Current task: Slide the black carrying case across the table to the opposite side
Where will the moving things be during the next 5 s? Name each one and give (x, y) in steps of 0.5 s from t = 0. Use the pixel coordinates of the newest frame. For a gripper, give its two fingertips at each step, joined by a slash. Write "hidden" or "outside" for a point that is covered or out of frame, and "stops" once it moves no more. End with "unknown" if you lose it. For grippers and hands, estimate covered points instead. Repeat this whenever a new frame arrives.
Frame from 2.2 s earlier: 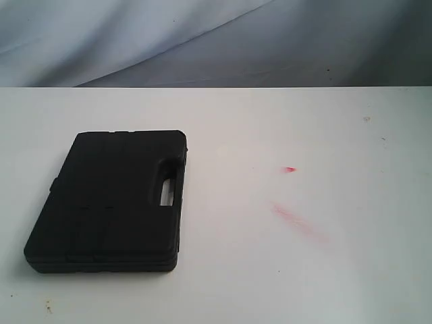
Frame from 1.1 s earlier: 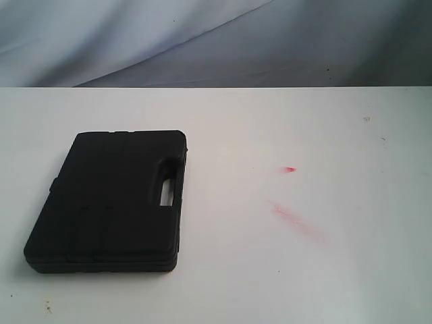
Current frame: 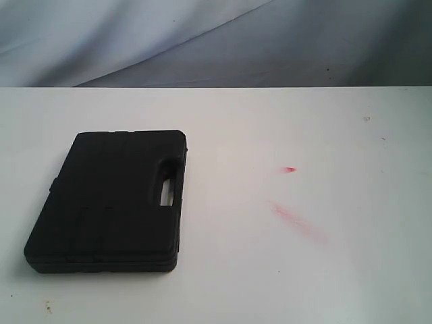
robot's left gripper: outside (16, 152)/(16, 152) (66, 126)/(66, 126) (136, 142)/(136, 142) (192, 165)/(192, 165) (176, 169)/(176, 169) (174, 164)/(174, 164) (167, 167)/(187, 167) (174, 176)/(193, 177) (180, 179)/(189, 179) (181, 180)/(190, 180)

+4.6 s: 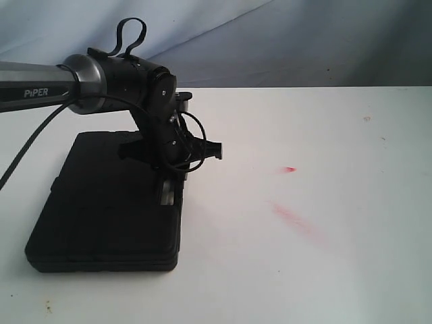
black carrying case: (111, 202) (113, 201) (113, 200) (144, 195) (176, 193) stops
robot's left gripper: (181, 179)/(189, 180) (181, 180)/(190, 180) (184, 181)/(191, 181) (205, 177)/(212, 177) (242, 174)/(249, 173) (238, 189)/(260, 185) (237, 188)/(261, 184) (235, 155)/(261, 150) (233, 128)/(233, 128) (216, 159)/(216, 159) (178, 171)/(178, 171)

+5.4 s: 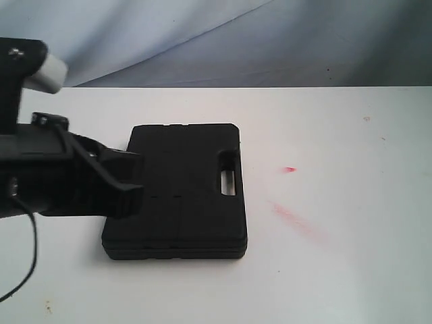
robot's left gripper: (139, 168)/(139, 168) (24, 158)/(24, 158) outside outside outside outside stops

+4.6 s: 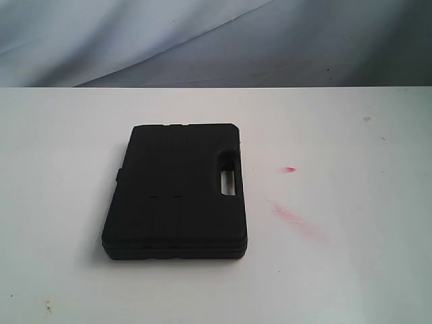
robot's right gripper: outside outside outside outside outside (413, 94)/(413, 94) (319, 120)/(319, 120) (269, 145)/(269, 145) (243, 151)/(243, 151) (236, 151)/(242, 150) (226, 156)/(245, 155)

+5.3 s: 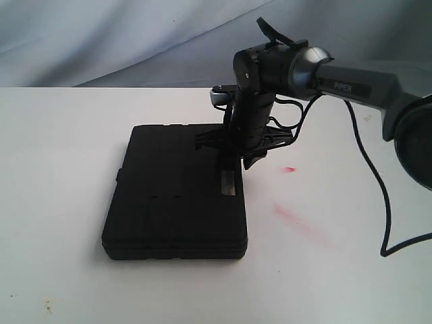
black carrying case: (178, 193) (178, 193) (179, 193) (202, 195) (211, 194) (240, 194) (274, 191) (303, 188) (312, 186) stops
robot's right gripper: (226, 167)/(244, 166) (229, 176)/(241, 175) (231, 177)/(241, 176) (251, 179)/(261, 177) (257, 177)/(267, 175) (285, 182)/(295, 181) (316, 179)/(327, 178) (343, 176)/(353, 175) (351, 175)/(361, 174) stops

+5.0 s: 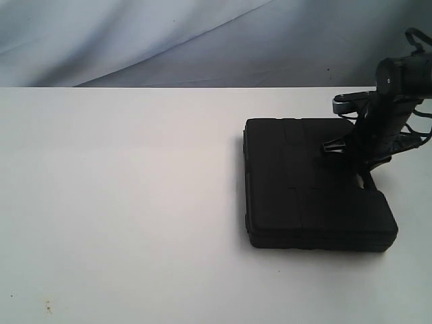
robot's right gripper: (351, 173)/(361, 171) (355, 161)/(371, 160) (377, 151)/(386, 151) (400, 180)/(400, 180) (409, 192)/(409, 192) outside outside outside outside outside outside

